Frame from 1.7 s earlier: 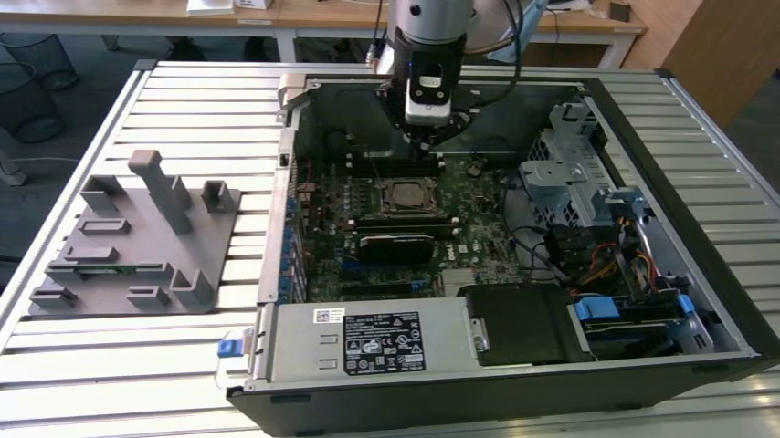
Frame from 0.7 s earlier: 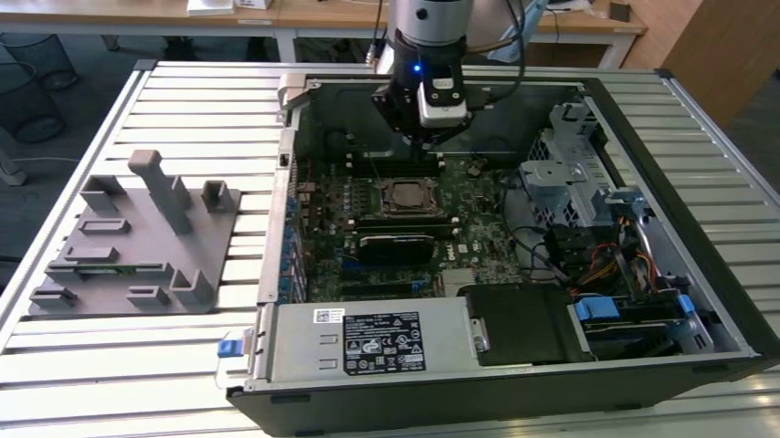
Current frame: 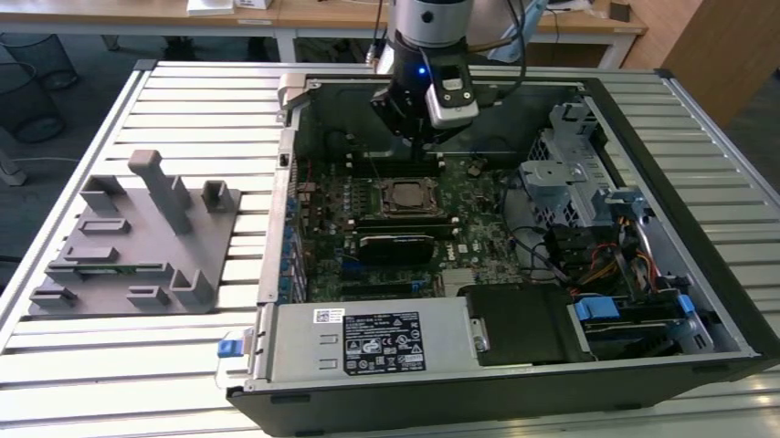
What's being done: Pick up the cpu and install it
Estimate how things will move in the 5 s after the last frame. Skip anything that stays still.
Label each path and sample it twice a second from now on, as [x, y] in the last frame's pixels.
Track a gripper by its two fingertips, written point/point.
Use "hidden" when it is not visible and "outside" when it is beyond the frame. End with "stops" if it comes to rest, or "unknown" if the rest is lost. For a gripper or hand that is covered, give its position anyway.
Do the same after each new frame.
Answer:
gripper: [415, 165]/[415, 165] [415, 165]/[414, 165] [405, 166]/[404, 166] [393, 166]/[392, 166] [392, 167]/[392, 167] [391, 169]/[391, 169] [380, 170]/[380, 170] [368, 171]/[367, 171] [362, 171]/[362, 171] [361, 167]/[360, 167] [357, 168]/[356, 168]

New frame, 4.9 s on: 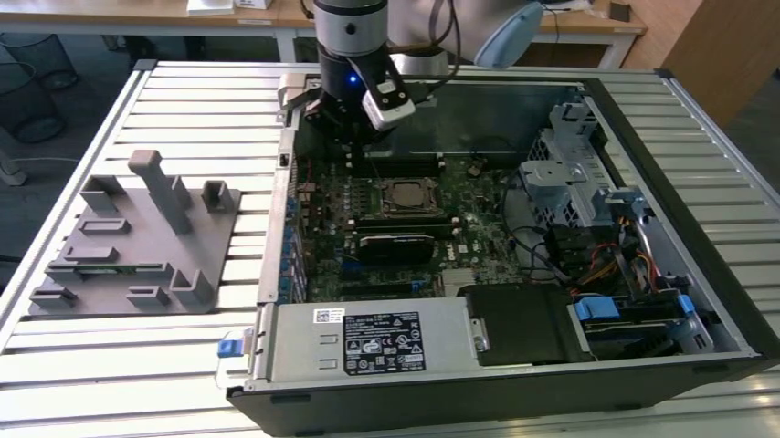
thin metal CPU socket lever: [372, 165] [372, 165] [374, 165] [378, 163] [392, 167] [402, 169] stops
gripper: [357, 168]/[356, 168] [356, 165]/[356, 165] [359, 162]/[359, 162] [371, 162]/[371, 162] [382, 162]/[381, 162] [384, 160]/[384, 160] [384, 161]/[384, 161] [387, 163]/[386, 163] [388, 164]/[388, 164] [392, 166]/[392, 166] [397, 168]/[396, 168]

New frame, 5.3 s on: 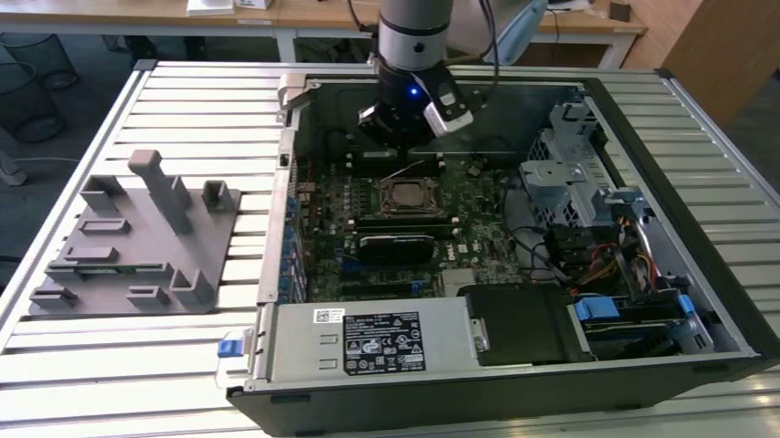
gripper: [399, 169]/[399, 169] [402, 169]/[401, 169] [403, 169]/[403, 170] [405, 170]/[404, 170] [406, 170]/[406, 170] [407, 171]/[407, 171] [409, 173]/[408, 173] [410, 174]/[410, 174] stops

